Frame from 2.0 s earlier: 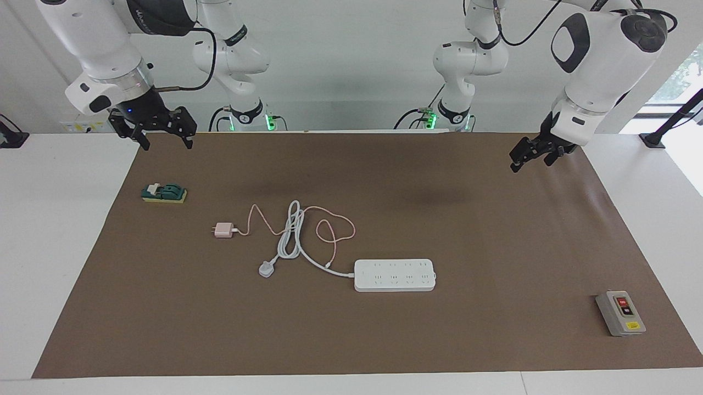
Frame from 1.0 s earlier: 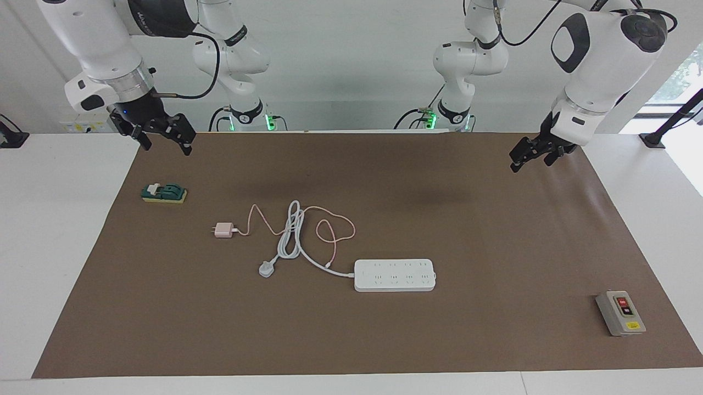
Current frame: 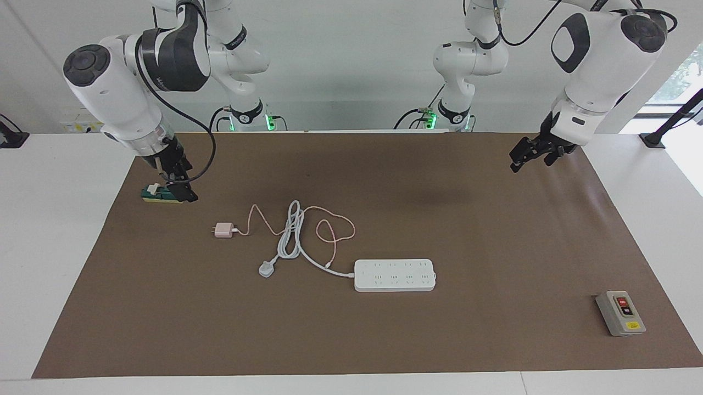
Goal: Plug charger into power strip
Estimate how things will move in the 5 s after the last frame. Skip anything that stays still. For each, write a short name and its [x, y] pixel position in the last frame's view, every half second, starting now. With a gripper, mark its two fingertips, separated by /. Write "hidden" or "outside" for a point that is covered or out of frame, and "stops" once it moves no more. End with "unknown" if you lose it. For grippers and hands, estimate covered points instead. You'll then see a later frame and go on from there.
robot's right gripper: [189, 171]/[194, 200] [198, 173]/[201, 201] [199, 180]/[197, 209] [212, 204]/[209, 232] [220, 211]/[216, 239] [224, 213]/[219, 239] stops

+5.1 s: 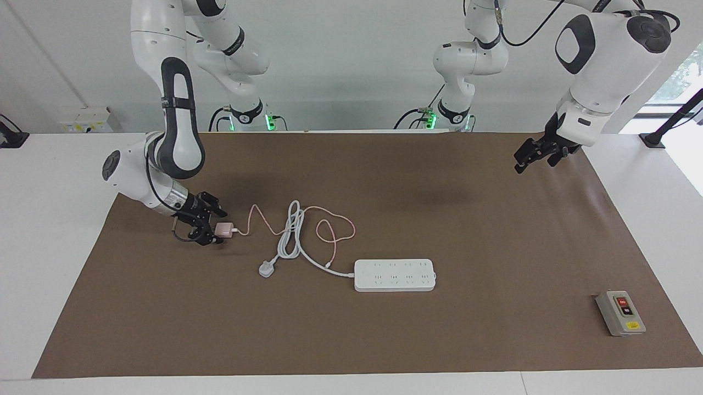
pink charger with cable: [224, 229] [224, 229] [223, 231] [222, 234] [227, 233] [252, 231] [290, 214] [339, 199] [364, 203] [384, 209] [382, 212]
robot's left gripper: [520, 170]/[550, 163] [509, 180]/[533, 178] [496, 198]/[509, 198] [478, 208]/[485, 209] [473, 211]/[474, 218] [472, 212]/[465, 224] [452, 216]/[445, 236] [433, 212]/[425, 232] [421, 208]/[414, 224] [395, 200]/[391, 217] [401, 203]/[397, 219]
robot's right gripper: [226, 218]/[223, 242] [227, 221]/[224, 241] [228, 226]/[225, 240] [223, 230]/[220, 243] [224, 230]/[222, 243] [252, 227]/[250, 240] [289, 211]/[288, 225] [339, 193]/[341, 206] [361, 199]/[363, 213] [380, 205]/[384, 219] [378, 208]/[381, 221]

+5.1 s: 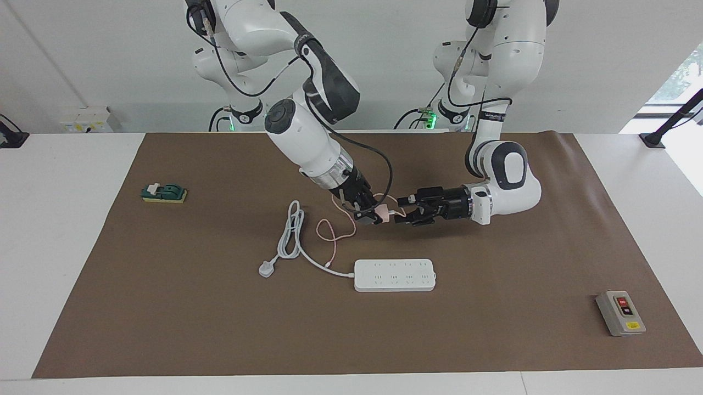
pink charger with cable: [381, 213] [379, 215] [380, 215] [383, 214] [383, 213] [384, 213] [384, 213] [384, 214] [396, 218] [417, 223] [430, 238]
robot's left gripper: [400, 204]/[397, 220] [386, 208]/[385, 222] [385, 211]/[384, 223] [384, 211]/[383, 222] [383, 208]/[382, 216] [383, 210]/[382, 216] [383, 210]/[382, 216] [384, 210]/[384, 216] [395, 213]/[399, 220] [420, 213]/[428, 222] [431, 234]/[438, 243]
robot's right gripper: [377, 208]/[379, 222] [373, 210]/[375, 224] [375, 208]/[377, 222] [378, 207]/[380, 221] [378, 207]/[380, 220] [378, 206]/[380, 220] [378, 206]/[380, 221] [377, 201]/[380, 224] [375, 202]/[378, 225] [352, 198]/[355, 222] [291, 189]/[299, 211]

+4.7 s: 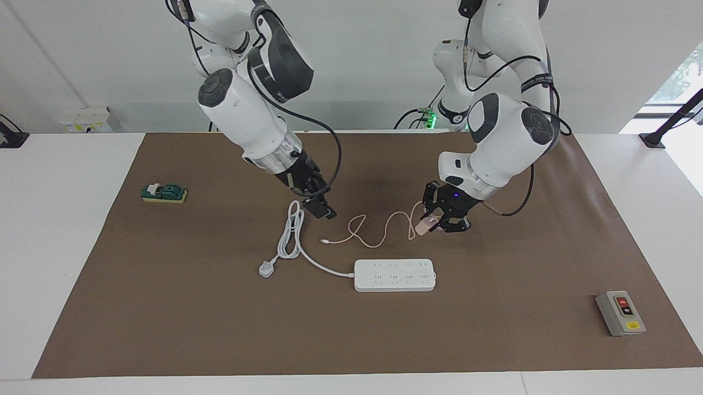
pink charger with cable: [426, 225] [432, 244] [435, 243] [433, 242] [433, 247] [433, 255] [432, 261] [427, 261] [425, 260] stops
robot's left gripper: [425, 219]/[432, 229] [433, 241]/[439, 251] [437, 238]/[441, 248] [436, 237]/[440, 247] [435, 241]/[439, 251] [434, 250]/[438, 260] [435, 258]/[439, 268] [428, 258]/[432, 268] stops
robot's right gripper: [327, 193]/[333, 216] [261, 183]/[273, 202] [196, 171]/[219, 183] [154, 170]/[190, 173] [155, 170]/[193, 170] [144, 170]/[185, 170] stops

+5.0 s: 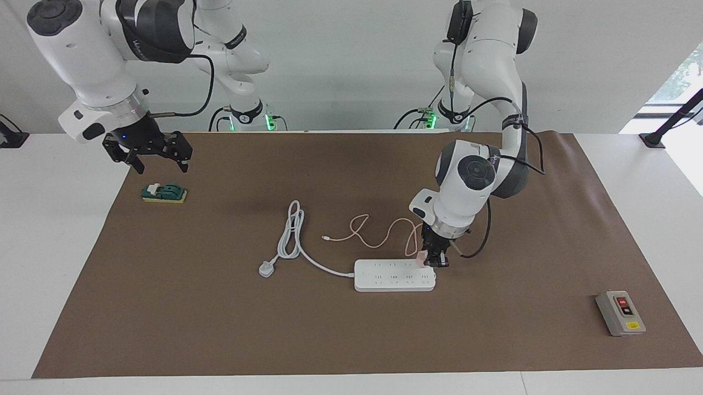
robot's left gripper: [425, 254]/[428, 264] [426, 253]/[429, 262] [426, 253]/[428, 262] [426, 255]/[427, 265] [427, 256]/[427, 266] [427, 256]/[427, 267] [427, 256]/[427, 267] [429, 250]/[431, 278] [421, 242]/[429, 272] [467, 206]/[488, 236] [508, 177]/[543, 194]

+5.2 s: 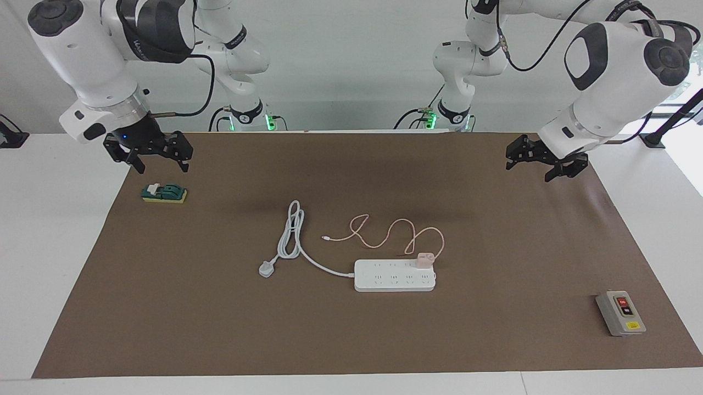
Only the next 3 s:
robot's left gripper: [511, 166]/[547, 176] [534, 165]/[567, 158] [537, 150]/[570, 142] [542, 143]/[573, 136] [541, 151]/[571, 143] [532, 154]/[563, 147] [533, 155]/[565, 148]

